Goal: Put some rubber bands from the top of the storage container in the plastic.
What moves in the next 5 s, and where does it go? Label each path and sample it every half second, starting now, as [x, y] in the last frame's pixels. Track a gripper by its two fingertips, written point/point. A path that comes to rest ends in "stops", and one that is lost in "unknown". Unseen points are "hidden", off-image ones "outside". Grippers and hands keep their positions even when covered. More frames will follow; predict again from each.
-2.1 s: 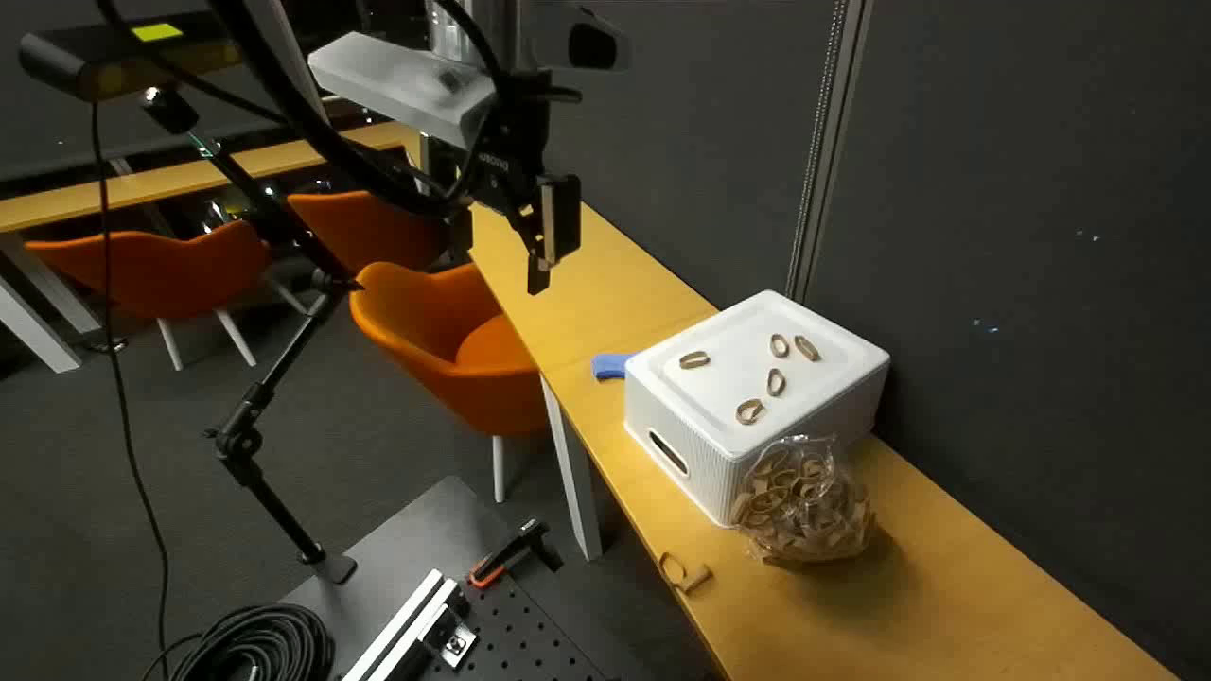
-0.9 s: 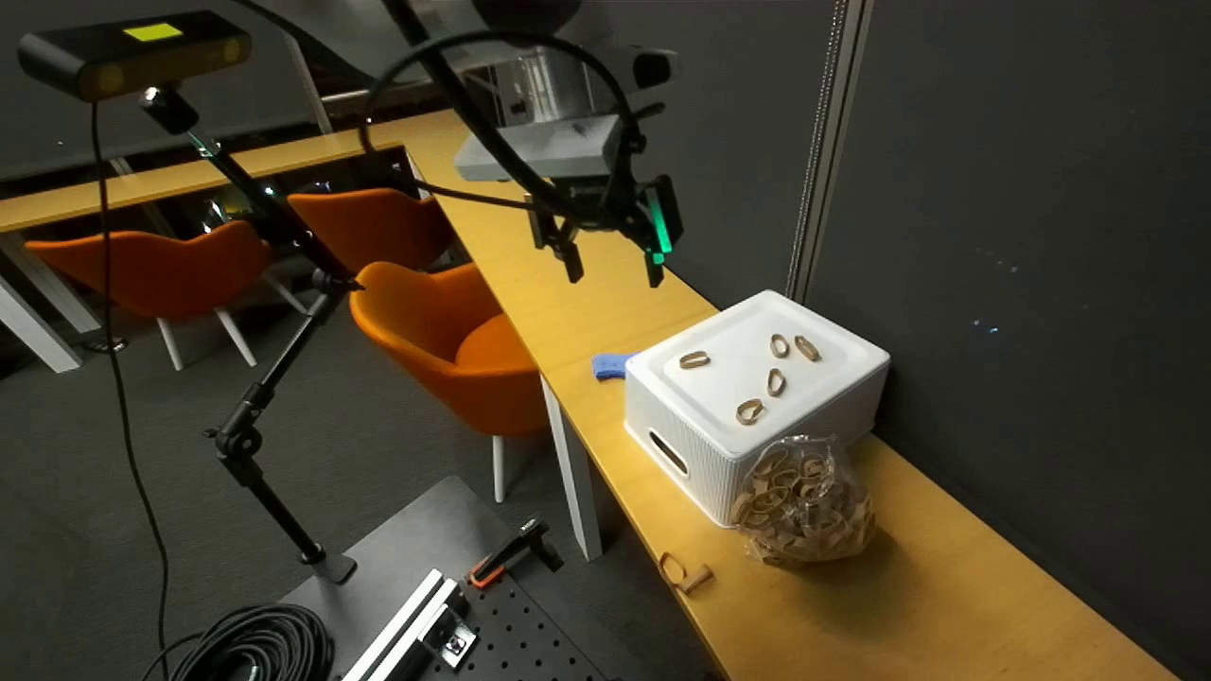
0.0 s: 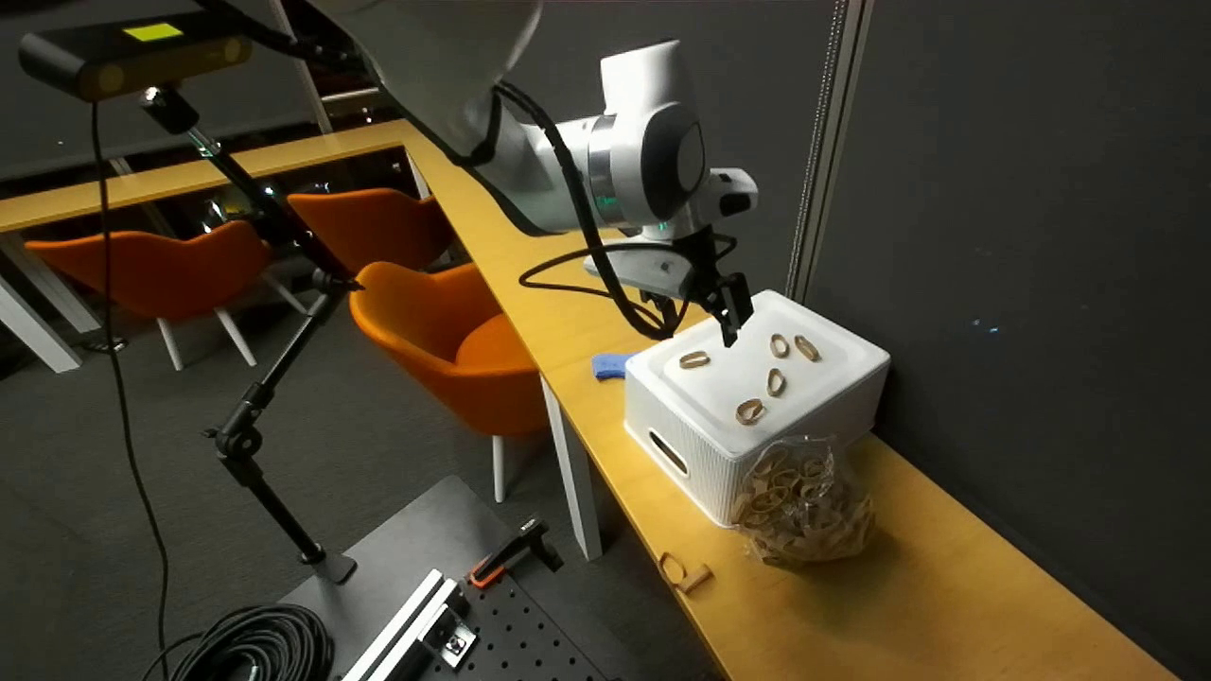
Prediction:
tan rubber band: [694, 359] [694, 359] [694, 359] [694, 359] [694, 359] [694, 359] [701, 360] [710, 362] [721, 376] [737, 425] [771, 477]
gripper: [730, 341]/[676, 325] [715, 355]/[665, 334] [719, 374]/[670, 351] [732, 378]/[687, 354] [724, 369]/[682, 346] [713, 367]/[679, 348] [702, 371]/[692, 364] [697, 366]/[696, 365] [731, 363]/[730, 362] [749, 408]/[748, 407] [774, 488]/[773, 486]

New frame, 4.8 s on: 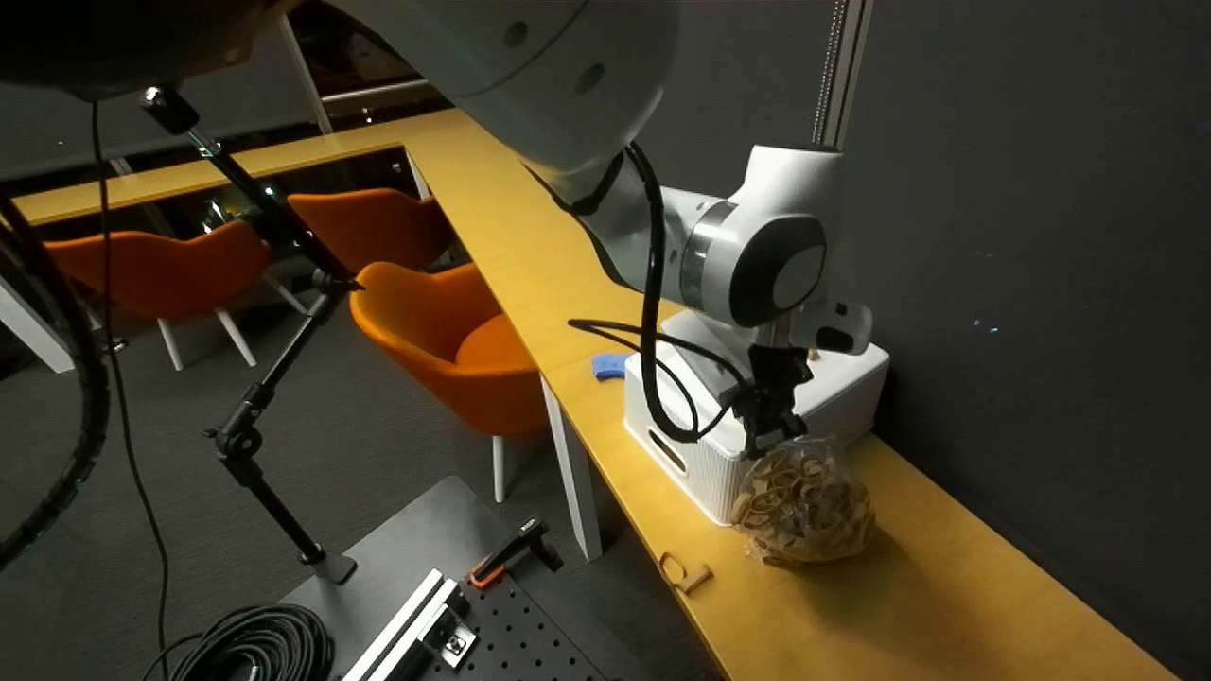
tan rubber band: [755, 458] [784, 493] [772, 483] stops
gripper: [756, 456]/[755, 455] [789, 496]/[789, 495] [776, 476]/[770, 468] [781, 462]/[753, 429] [816, 414]/[772, 375] [844, 374]/[791, 345] [832, 364]/[775, 344] [832, 375]/[777, 358] [830, 369]/[775, 354] [823, 372]/[769, 359] [817, 352]/[763, 346]

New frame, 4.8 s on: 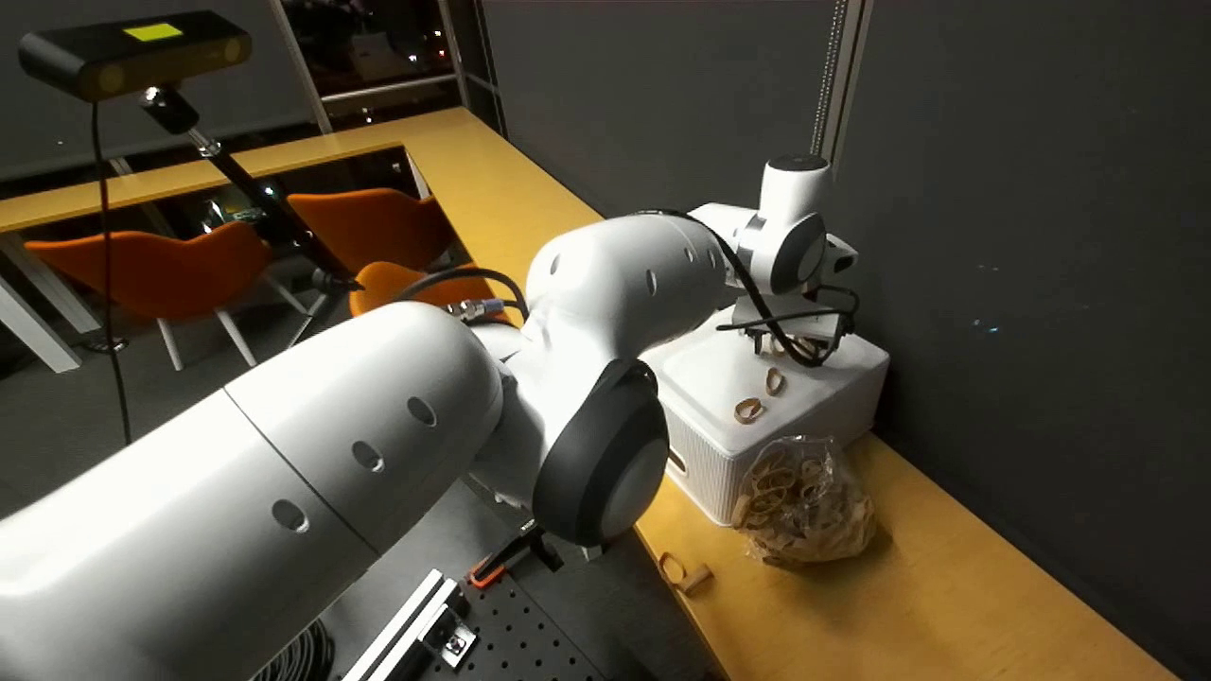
tan rubber band: [780, 346] [780, 346] [788, 346] [797, 346] [804, 346] stops
gripper: [814, 361]/[761, 352] [827, 349]/[773, 346] [831, 351]/[779, 349] [816, 354]/[792, 353] [804, 352]/[804, 352] [813, 344]/[812, 344] [812, 332]/[811, 332] [818, 343]/[804, 342] [836, 348]/[790, 348] [830, 344]/[774, 337] [841, 358]/[784, 350]

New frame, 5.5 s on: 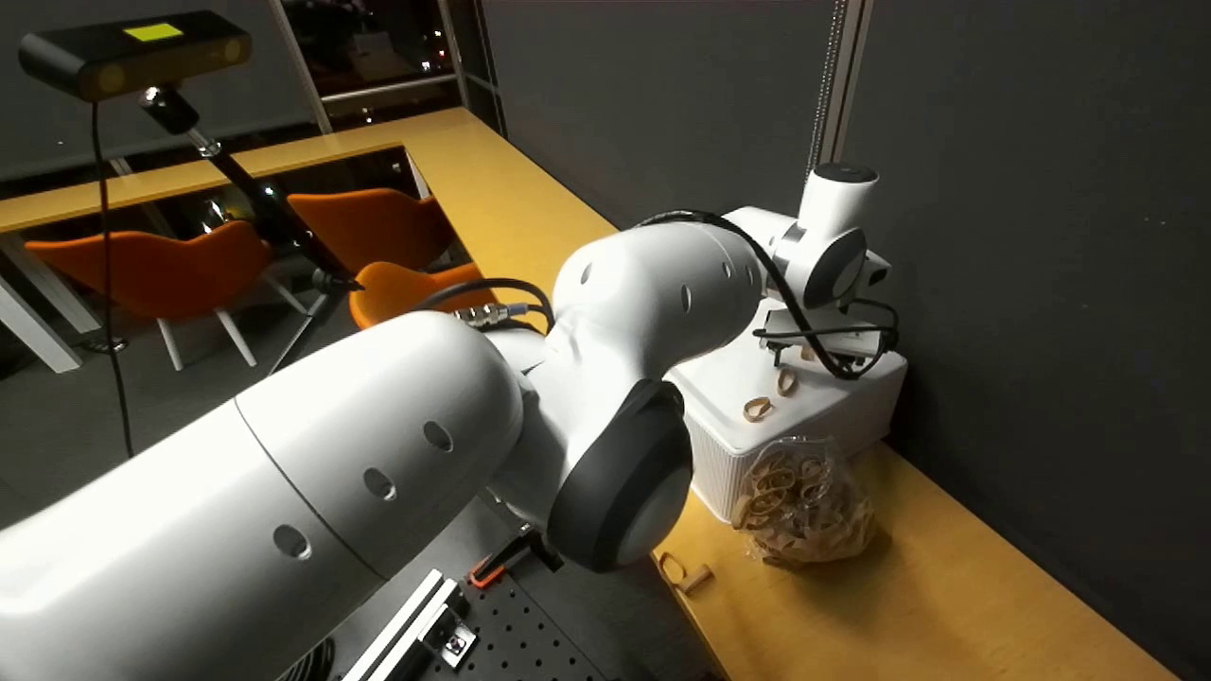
tan rubber band: [808, 348] [808, 348] [809, 349] [811, 352] [807, 350] [799, 342] [791, 335] [775, 331] [759, 355] [754, 376] [749, 378]
tan rubber band: [823, 350] hidden hidden hidden hidden hidden [797, 331] [788, 330] [773, 356] [768, 378] [766, 384]
gripper: [836, 375]/[780, 365] [839, 367]/[784, 359] [844, 360]/[789, 355] [830, 355]/[801, 352] [813, 352]/[811, 352] [820, 345]/[818, 345] [802, 338]/[800, 338] [782, 328]/[781, 327] [763, 359]/[762, 358] [762, 379]/[761, 378] [764, 381]/[757, 377]

